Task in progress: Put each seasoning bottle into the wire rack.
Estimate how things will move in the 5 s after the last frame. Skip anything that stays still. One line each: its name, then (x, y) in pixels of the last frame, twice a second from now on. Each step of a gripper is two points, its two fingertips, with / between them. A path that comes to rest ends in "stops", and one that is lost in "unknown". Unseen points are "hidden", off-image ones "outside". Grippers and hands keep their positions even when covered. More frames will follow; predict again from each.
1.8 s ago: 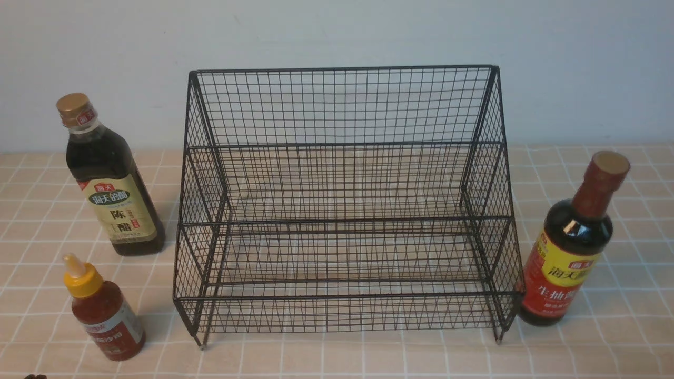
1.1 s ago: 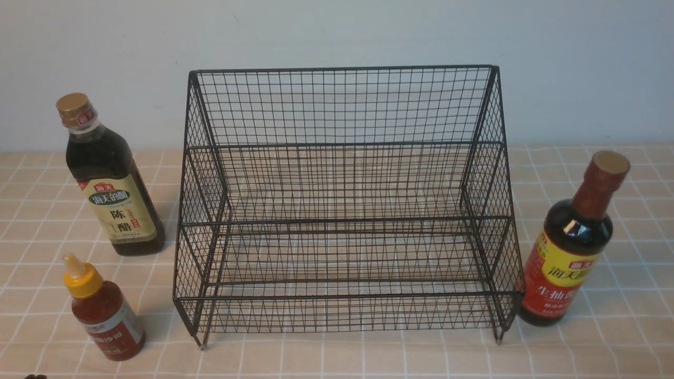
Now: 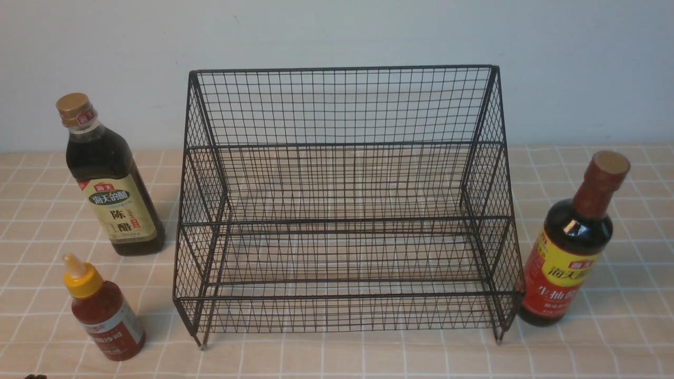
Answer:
soy sauce bottle with red and yellow label: (570, 243) (570, 243) (570, 243) (577, 234) (606, 183) (621, 118) (578, 124) (529, 106) (478, 92) (449, 132) (443, 174)
right gripper: outside outside (575, 144)/(628, 130) (561, 177)/(606, 159) (595, 114)/(626, 100) (613, 10)/(645, 0) (574, 16)/(604, 2) (526, 11)/(553, 1) (468, 16)/(492, 11) (424, 66)/(448, 48) (420, 117)/(442, 98)

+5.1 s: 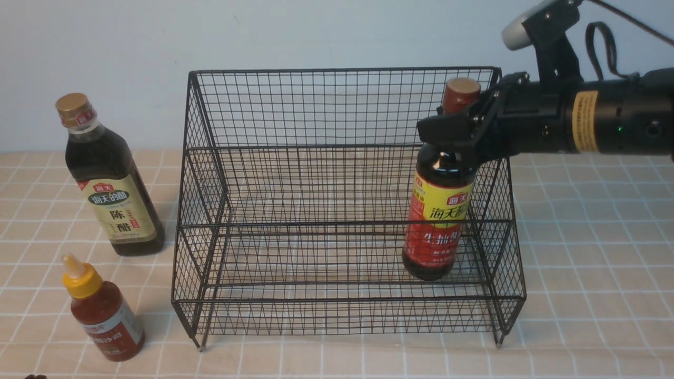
right gripper: (420, 130)/(441, 112) (415, 120)/(447, 92) (491, 34)/(530, 26) outside outside outside outside outside outside outside outside

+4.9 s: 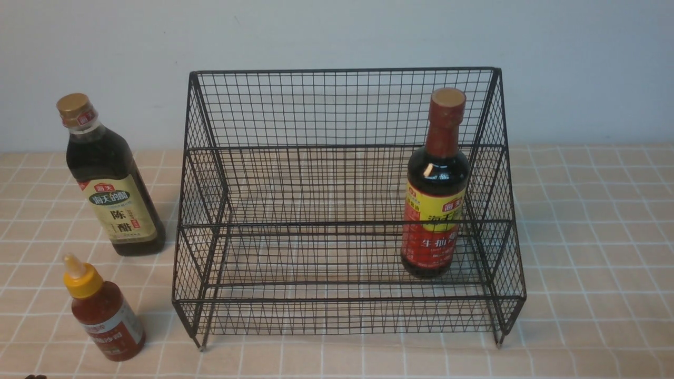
red sauce bottle with yellow cap: (104, 313) (104, 313) (104, 313) (104, 313) (104, 313) (90, 292) (83, 254) (167, 218) (230, 236) (258, 250) (263, 260)
left gripper: (31, 376)/(41, 376) (8, 332)/(23, 334) (0, 290)/(23, 376) (53, 273)/(75, 342) (105, 256)/(128, 309) (102, 230)/(123, 286) (79, 180)/(110, 221) (153, 136)/(193, 152) (252, 171)/(263, 222) (292, 185)/(291, 249) (292, 185)/(290, 247)

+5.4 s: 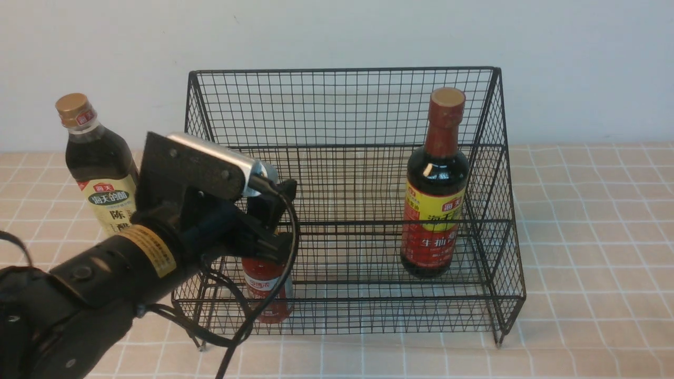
dark vinegar bottle with gold cap: (112, 181) (112, 181) (112, 181) (105, 176) (94, 166) (95, 153) (141, 124) (187, 95) (226, 83) (233, 127) (234, 140)
left gripper: (292, 184)/(290, 245) (195, 131)/(204, 184) (98, 78)/(118, 123) (65, 62)/(89, 99) (75, 69)/(99, 98) (93, 71)/(116, 92) (139, 45)/(161, 61) (186, 20)/(205, 31) (226, 3)/(246, 14) (236, 25)/(264, 48) (239, 44)/(264, 66)

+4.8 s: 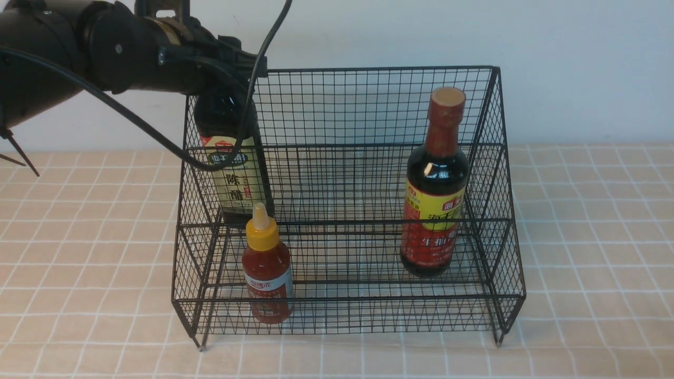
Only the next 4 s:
dark vinegar bottle with gold cap: (233, 139) (237, 141) (244, 143) (251, 145) stops
left gripper: (237, 43)/(263, 65) (242, 44)/(265, 66) (142, 22)/(158, 43) (42, 0)/(51, 19) outside outside outside (32, 377)/(42, 377) (32, 377)/(42, 377)

